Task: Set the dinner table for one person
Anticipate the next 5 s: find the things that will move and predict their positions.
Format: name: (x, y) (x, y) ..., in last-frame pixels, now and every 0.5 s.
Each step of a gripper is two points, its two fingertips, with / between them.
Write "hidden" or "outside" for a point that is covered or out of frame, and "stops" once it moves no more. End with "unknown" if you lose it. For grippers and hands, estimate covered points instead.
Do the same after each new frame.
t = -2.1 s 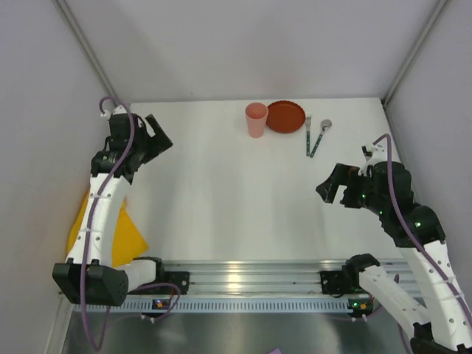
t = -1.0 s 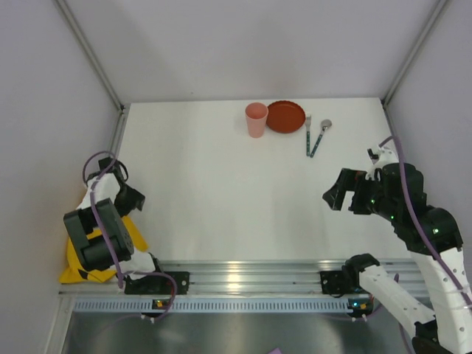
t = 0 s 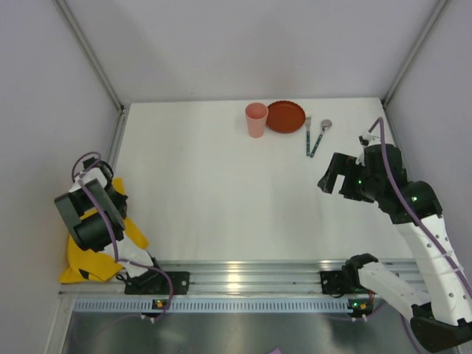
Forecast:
yellow placemat: (98, 233) (149, 215) (189, 194) (192, 193) (190, 194) (194, 197) (226, 202) (253, 208) (258, 199) stops
robot's left gripper: (125, 218)/(125, 218) (214, 186)/(214, 186) (260, 173)/(286, 167) (186, 179)/(211, 167) (170, 196)/(195, 182) (164, 197)/(190, 183) (170, 194)/(195, 185) (186, 204)/(208, 198) (194, 193)/(215, 187) (184, 183)/(206, 176) (216, 124)/(236, 114)
robot's right gripper: (320, 183)/(348, 189) (338, 182)/(369, 189) (327, 184)/(356, 189) (269, 176)/(288, 182) (250, 174)/(267, 178) (255, 193)/(255, 194) (314, 210)/(314, 210) (325, 219)/(325, 219) (324, 207)/(325, 208) (322, 205)/(334, 209) (319, 185)/(340, 192)

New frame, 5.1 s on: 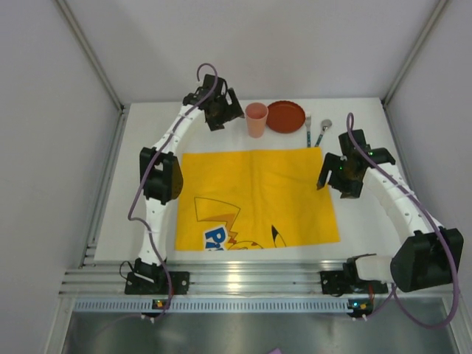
pink cup: (256, 119) (256, 120) (253, 121) (252, 118) (269, 141) (278, 157) (273, 156) (274, 162) (280, 164) (284, 159) (289, 150)
robot's left gripper: (224, 127)/(243, 116) (242, 118)/(258, 109) (243, 124)/(244, 124) (239, 116)/(241, 116) (269, 148)/(271, 149) (262, 156)/(263, 156) (259, 152)/(261, 152) (261, 160)/(263, 161) (270, 161)/(272, 162) (256, 155)/(282, 158) (214, 166)/(239, 166)
robot's right gripper: (320, 188)/(341, 196) (328, 194)/(350, 201) (329, 195)/(352, 202) (315, 156)/(339, 163) (274, 144)/(297, 147) (284, 155)/(308, 160) (287, 156)/(311, 161) (288, 151)/(312, 156) (291, 165)/(295, 166) (302, 159)/(302, 159) (307, 145)/(307, 146)

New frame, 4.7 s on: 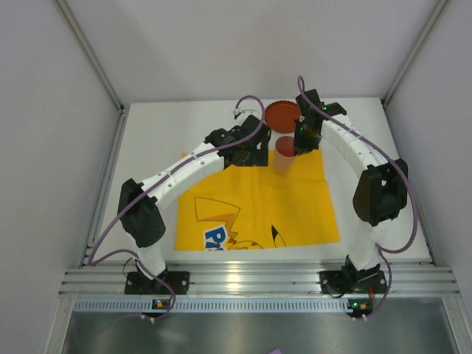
pink cup: (285, 154) (293, 147) (296, 144) stops
green-handled spoon: hidden hidden hidden hidden (321, 137) (321, 137) (321, 150) (322, 167) (320, 186) (303, 193) (302, 201)
robot's left gripper: (235, 160)/(261, 161) (206, 163)/(231, 162) (196, 166)/(220, 164) (193, 165)/(216, 162) (196, 156)/(218, 152) (188, 155)/(210, 150) (188, 158)/(210, 153) (189, 161)/(211, 156) (188, 175)/(210, 170) stops
robot's right gripper: (298, 154)/(298, 154) (302, 144)/(309, 145) (296, 135)/(318, 140) (327, 118)/(346, 127) (319, 131)/(331, 137) (317, 136)/(320, 137) (327, 137)/(327, 137) (361, 132)/(362, 133) (321, 184)/(322, 184) (302, 190)/(303, 190) (295, 185)/(320, 187)

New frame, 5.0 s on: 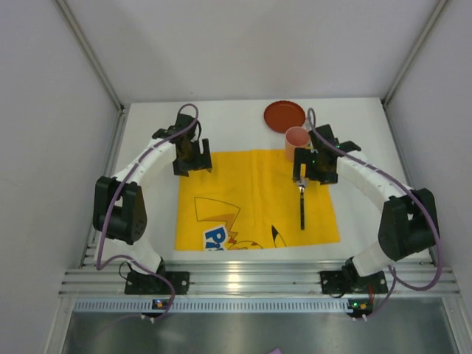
green-handled fork: (308, 135) (308, 135) (308, 135) (321, 132) (334, 128) (348, 121) (282, 148) (212, 179) (185, 207) (183, 211) (183, 211)
robot's left gripper: (189, 175)/(210, 171) (188, 161)/(209, 156) (184, 165)/(205, 160) (182, 163)/(204, 157) (182, 160)/(204, 155) (184, 162)/(205, 158) (171, 168)/(196, 161) (152, 177)/(178, 168) (151, 181)/(177, 172) (170, 155)/(193, 146) (212, 135)/(230, 124)
robot's right gripper: (296, 179)/(321, 182) (318, 97)/(342, 105) (307, 126)/(323, 131) (304, 135)/(313, 136) (316, 133)/(316, 133) (351, 113)/(351, 113) (254, 129)/(255, 129) (204, 183)/(205, 183) (178, 182)/(197, 195) (236, 103)/(250, 117) (314, 83)/(326, 99)

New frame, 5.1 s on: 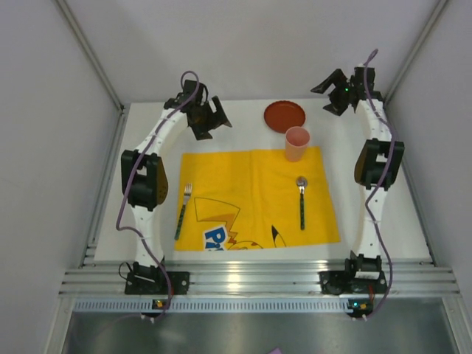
dark red plate: (285, 117) (285, 117) (279, 113) (294, 111) (273, 98) (260, 173) (254, 198) (251, 204) stops
robot's left gripper: (212, 137)/(230, 126) (208, 143)/(226, 132) (198, 145)/(218, 134) (192, 148)/(212, 138) (177, 165)/(198, 155) (179, 174)/(200, 165) (178, 174)/(200, 165) (186, 179)/(207, 171) (234, 196)/(257, 195) (214, 183)/(243, 188) (159, 194)/(186, 191)
robot's right gripper: (310, 92)/(322, 108) (296, 110)/(309, 124) (295, 124)/(295, 124) (328, 114)/(328, 114) (302, 102)/(302, 102) (286, 186)/(286, 186) (266, 195)/(283, 196) (301, 158)/(328, 158) (317, 204)/(340, 207) (320, 222)/(339, 221) (333, 227)/(352, 226)

